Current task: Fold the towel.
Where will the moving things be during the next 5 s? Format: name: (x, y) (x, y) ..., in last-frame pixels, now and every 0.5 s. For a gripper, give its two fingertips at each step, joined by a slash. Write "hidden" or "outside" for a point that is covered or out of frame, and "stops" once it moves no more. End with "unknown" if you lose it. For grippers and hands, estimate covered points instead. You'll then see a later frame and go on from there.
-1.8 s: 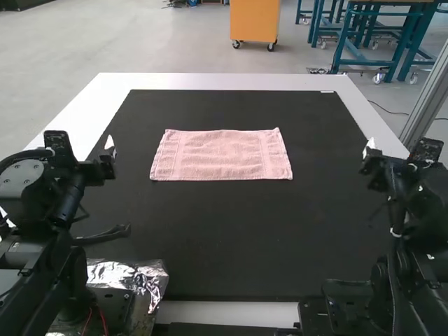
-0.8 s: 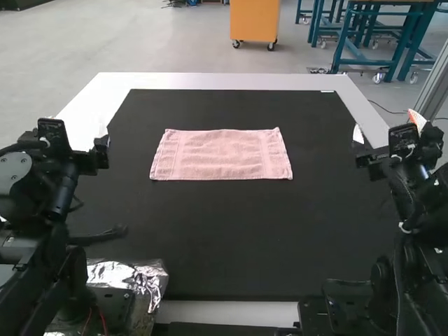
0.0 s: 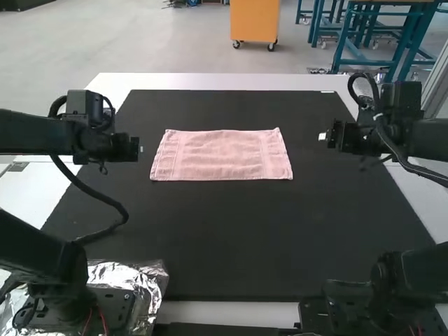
pink towel: (221, 155) (221, 155) (221, 155) (221, 155) (221, 155) (221, 155) (221, 155) (220, 154) (220, 153) (219, 156) (218, 164)
robot's left gripper: (107, 152)/(140, 149) (128, 153)/(156, 146) (142, 147)/(169, 145) (145, 142)/(171, 140) (146, 142)/(171, 141) (148, 143)/(172, 142) (160, 142)/(161, 141) (162, 142)/(162, 142) (158, 124)/(158, 124) (152, 131)/(152, 131) (146, 149)/(146, 149)
robot's right gripper: (321, 136)/(351, 137) (286, 145)/(311, 142) (278, 143)/(301, 140) (272, 140)/(293, 136) (270, 138)/(291, 133) (271, 139)/(291, 135) (281, 138)/(281, 138) (282, 137)/(282, 137) (288, 128)/(288, 128) (289, 133)/(289, 133) (290, 154)/(290, 154)

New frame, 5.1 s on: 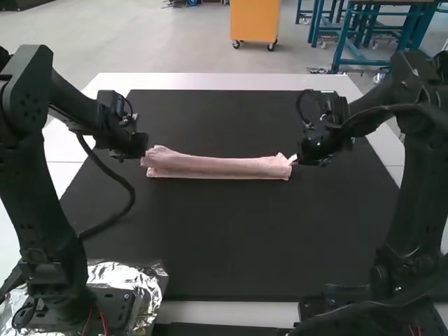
pink towel: (218, 166) (216, 169) (216, 169) (219, 168) (234, 166) (241, 162) (227, 163) (221, 162) stops
robot's left gripper: (146, 154)/(146, 154) (118, 143)/(146, 139) (118, 140)/(145, 134) (118, 140)/(146, 135) (114, 140)/(142, 134) (117, 135)/(144, 130) (120, 136)/(147, 131) (120, 138)/(147, 132) (120, 137)/(147, 131) (124, 138)/(151, 133) (127, 139)/(154, 134)
robot's right gripper: (290, 160)/(292, 160) (282, 155)/(303, 153) (274, 155)/(295, 153) (274, 168)/(285, 166) (305, 150)/(305, 150) (260, 143)/(260, 143) (224, 152)/(224, 152) (210, 149)/(210, 149) (193, 143)/(194, 143) (218, 141)/(218, 141) (216, 147)/(216, 147)

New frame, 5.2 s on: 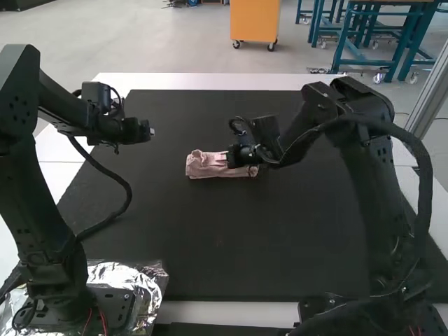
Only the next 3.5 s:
robot's left gripper: (127, 139)/(154, 132) (131, 98)/(159, 91) outside outside outside (13, 54)/(68, 52) (72, 121)/(111, 117) (90, 157)/(125, 150)
robot's right gripper: (217, 155)/(217, 155) (217, 139)/(218, 139) outside outside outside (388, 85)/outside (373, 138)/(422, 139) (352, 161)/(395, 158)

